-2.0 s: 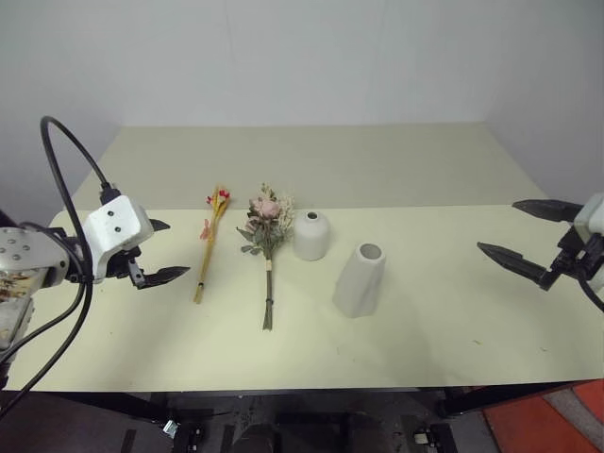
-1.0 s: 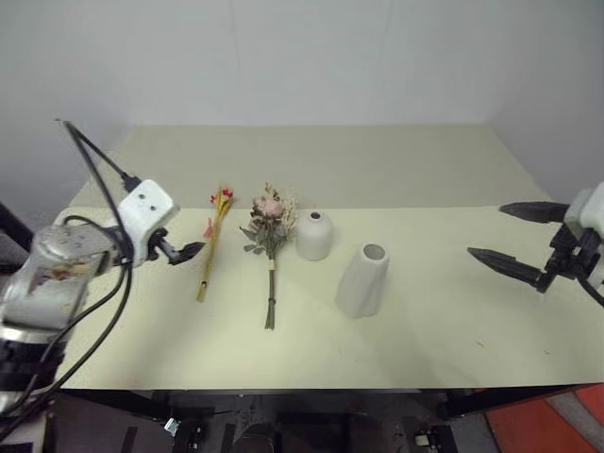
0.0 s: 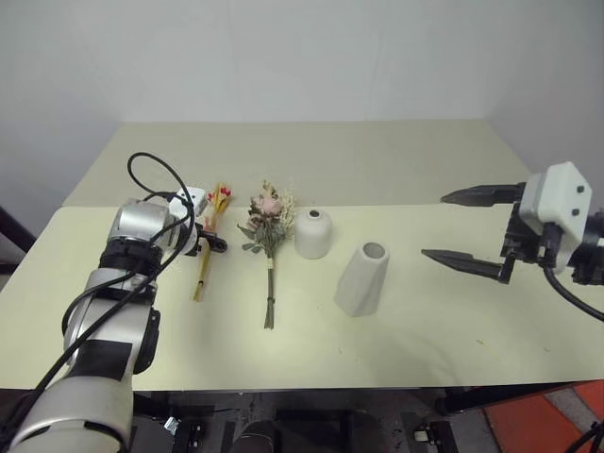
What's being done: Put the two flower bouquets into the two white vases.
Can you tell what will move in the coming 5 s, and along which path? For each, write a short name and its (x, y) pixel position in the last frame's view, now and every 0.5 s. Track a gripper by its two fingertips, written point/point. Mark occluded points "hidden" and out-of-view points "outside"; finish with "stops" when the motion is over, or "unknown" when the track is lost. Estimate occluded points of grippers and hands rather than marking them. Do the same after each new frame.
yellow wheat bouquet: (212, 238) (216, 236) (192, 146) (241, 52) (275, 73) (293, 87) (291, 100) (286, 109) (289, 110) (310, 105) (322, 116)
left gripper: (187, 242)/(226, 248) (205, 249)/(213, 253) (192, 172)/(199, 175) (258, 79)/(263, 79) (288, 103)/(293, 102) (306, 127)/(311, 126) (304, 139)/(308, 138) (299, 142)/(304, 141) (301, 141)/(306, 140) (318, 143)/(324, 143) (325, 155)/(331, 156)
right gripper: (440, 200)/(421, 251) (444, 204)/(423, 254) (451, 200)/(428, 249) (457, 197)/(428, 247) (466, 201)/(432, 249) (472, 204)/(435, 251) (479, 203)/(441, 249) stops

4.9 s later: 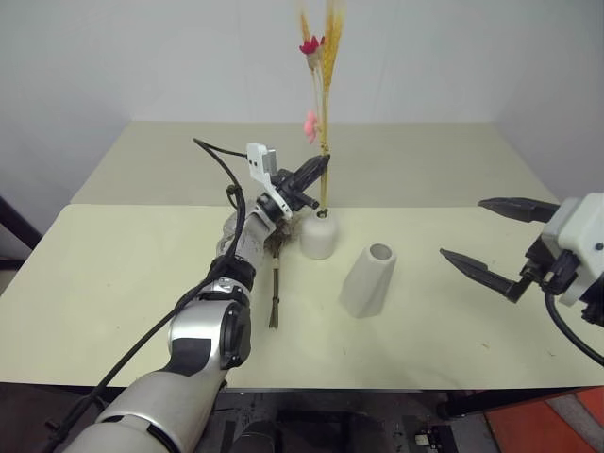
yellow wheat bouquet: (322, 116) (325, 114) (326, 119) (332, 136) (334, 143) (336, 148) stops
pink rose bouquet: (269, 241) (269, 241) (269, 241) (269, 241) (269, 241) (269, 241) (269, 241) (302, 178) (335, 115) (369, 71) (396, 86)
left gripper: (325, 155)/(330, 156) (325, 155)/(332, 156) (325, 160)/(331, 161) (325, 165)/(338, 171) (303, 195)/(325, 203) (275, 232)/(306, 240) (258, 263)/(291, 270) (300, 210)/(323, 215) (342, 157)/(356, 161) (384, 120)/(391, 122) (403, 143)/(409, 147)
right gripper: (478, 204)/(440, 250) (478, 204)/(440, 250) (478, 204)/(440, 250) (478, 204)/(440, 250) (486, 200)/(447, 246) (496, 195)/(455, 241) (509, 189)/(466, 235) (527, 214)/(485, 261) (546, 240)/(504, 288) (566, 266)/(523, 312) (575, 260)/(526, 305)

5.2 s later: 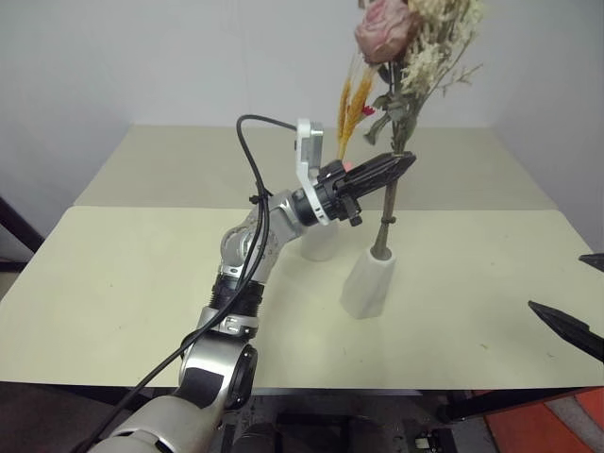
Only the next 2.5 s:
pink rose bouquet: (407, 92) (418, 106) (426, 124) (414, 154) (389, 184) (380, 189)
left gripper: (411, 153)/(416, 157) (414, 168)/(420, 173) (412, 188)/(418, 193) (398, 200)/(414, 218) (318, 204)/(343, 243) (175, 201)/(190, 246)
right gripper: (579, 258)/(528, 302) (580, 254)/(528, 297) (576, 250)/(526, 293) (579, 249)/(528, 292) (578, 243)/(529, 285) (582, 232)/(539, 274)

